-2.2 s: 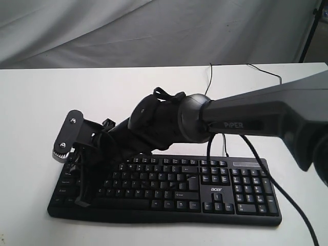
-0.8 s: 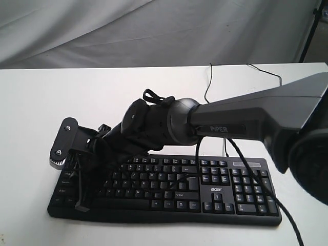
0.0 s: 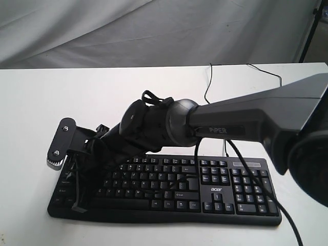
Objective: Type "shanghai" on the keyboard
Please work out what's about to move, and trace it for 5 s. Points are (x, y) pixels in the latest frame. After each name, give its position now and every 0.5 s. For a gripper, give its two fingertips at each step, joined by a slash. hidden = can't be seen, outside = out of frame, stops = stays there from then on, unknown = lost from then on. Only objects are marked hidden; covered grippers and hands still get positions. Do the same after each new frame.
robot's right gripper: (68, 182)/(68, 182) (70, 184)/(70, 184) (66, 178)/(66, 178) (67, 180)/(67, 180) (75, 179)/(75, 179) (91, 178)/(91, 178) (103, 178)/(103, 178) (125, 182)/(125, 182) (134, 181)/(134, 181) (134, 178)/(134, 178) (137, 171)/(137, 171)

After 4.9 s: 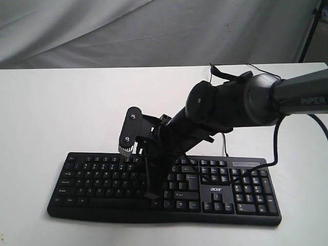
robot's right gripper: (136, 171)/(136, 171) (137, 173)/(137, 173) (136, 174)/(136, 174) (136, 176)/(136, 176) (135, 173)/(135, 173) (135, 173)/(135, 173) (135, 160)/(135, 160) (131, 95)/(131, 95) outside outside outside

